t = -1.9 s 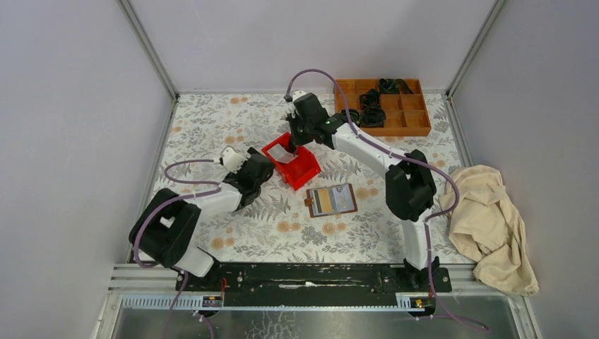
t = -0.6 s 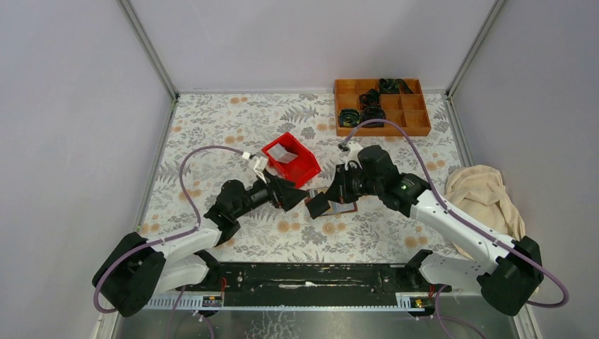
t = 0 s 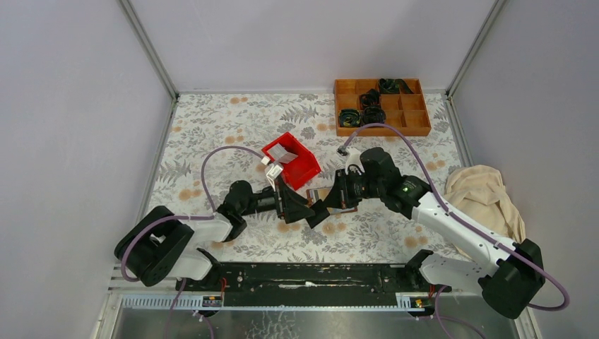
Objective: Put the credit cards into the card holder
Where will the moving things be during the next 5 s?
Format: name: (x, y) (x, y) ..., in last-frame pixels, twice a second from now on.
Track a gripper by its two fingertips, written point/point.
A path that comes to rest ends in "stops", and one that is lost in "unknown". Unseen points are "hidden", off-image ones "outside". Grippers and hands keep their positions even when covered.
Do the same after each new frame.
black credit card: (317, 214) (316, 218) (316, 218) (309, 209) (307, 197) (300, 200) (303, 202) stops
robot's left gripper: (310, 201)/(315, 210) (314, 212)/(315, 216) (315, 216)/(315, 216) (307, 210)/(307, 210) (307, 196)/(307, 196) (299, 203)/(299, 203) (303, 203)/(303, 203) stops
robot's right gripper: (323, 203)/(323, 203) (323, 204)/(323, 204) (323, 203)/(323, 203) (328, 187)/(332, 187) (338, 181)/(342, 181) (339, 182)/(343, 182) (341, 184)/(344, 184) (343, 185)/(346, 185) stops

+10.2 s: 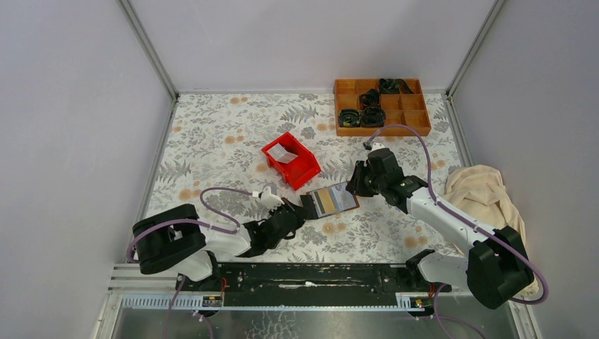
black credit card: (309, 207) (309, 207) (311, 208) (312, 207) (315, 205) (320, 201) (332, 194) (337, 198) (329, 200) stops
robot's left gripper: (309, 209)/(309, 209) (309, 210)/(309, 210) (310, 209)/(310, 209) (311, 209)/(311, 209) (315, 206)/(315, 206) (319, 203)/(319, 203) (332, 194)/(332, 194) (335, 199)/(335, 199) (326, 198)/(326, 198) (321, 203)/(321, 203) (321, 201)/(321, 201)
robot's right gripper: (347, 187)/(350, 187) (348, 187)/(351, 188) (356, 188)/(356, 188) (359, 193)/(359, 193) stops

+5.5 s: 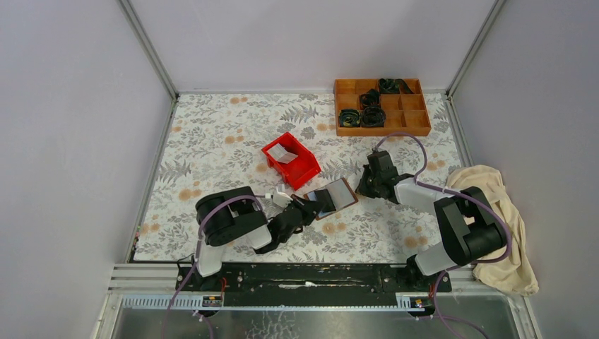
brown card holder: (330, 199) (326, 199) (322, 199) (321, 199) (321, 200) (320, 200) (317, 200) (314, 200) (316, 195) (313, 199) (316, 202)
robot's left gripper: (323, 200)/(323, 200) (323, 198)/(323, 198) (322, 196)/(322, 196) (326, 196)/(326, 196) (327, 199)/(333, 194) (323, 198)/(338, 192) (317, 198)/(336, 191) (315, 198)/(334, 192) (317, 195)/(338, 190) (313, 200)/(327, 196) (318, 202)/(323, 201)
robot's right gripper: (357, 191)/(357, 191) (349, 192)/(349, 192) (347, 193)/(347, 193) (346, 193)/(346, 193) (345, 194)/(345, 194) (345, 194)/(345, 194) (345, 196)/(345, 196) (345, 195)/(345, 195) (344, 196)/(344, 196) (344, 195)/(344, 195) (335, 195)/(335, 195)

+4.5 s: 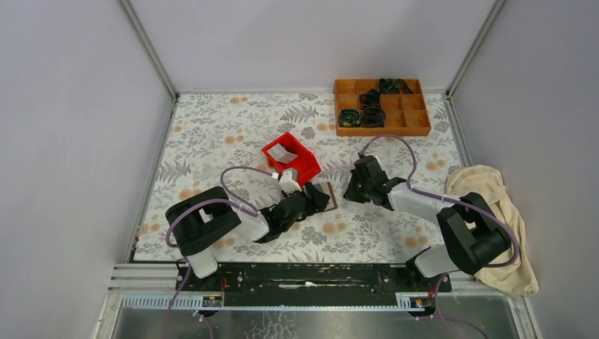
robot's left gripper: (313, 200)/(328, 196) (318, 202)/(324, 201) (318, 202)/(325, 200) (317, 200)/(330, 196) (314, 201)/(321, 198) (314, 201)/(317, 200) (314, 204)/(315, 204) (310, 209)/(312, 209) (310, 209)/(310, 209) (313, 207)/(313, 207) (305, 202)/(311, 202)
robot's right gripper: (345, 196)/(345, 196) (335, 195)/(335, 195) (331, 196)/(331, 196) (330, 194)/(330, 194) (330, 194)/(331, 194) (334, 193)/(335, 194) (322, 187)/(323, 187) (312, 192)/(313, 192) (312, 195)/(313, 195) (317, 191)/(318, 191) (307, 186)/(309, 186)

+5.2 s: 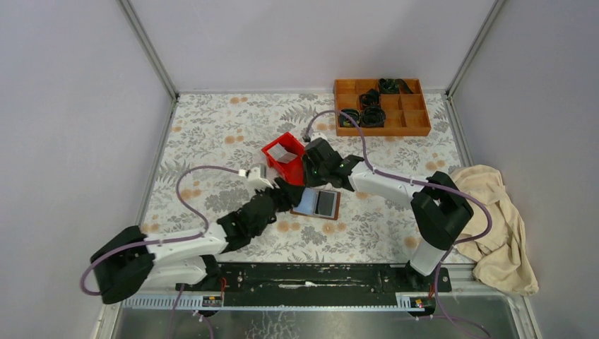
robot's left gripper: (291, 189)/(303, 186) (257, 180)/(276, 171) (251, 177)/(267, 167) (258, 176)/(272, 166) (261, 177)/(274, 167) (263, 179)/(275, 168) (266, 177)/(278, 166) stops
robot's right gripper: (304, 181)/(309, 180) (281, 151)/(290, 148) (280, 141)/(289, 138) (281, 144)/(290, 142) (281, 150)/(289, 148) (278, 149)/(284, 147) stops

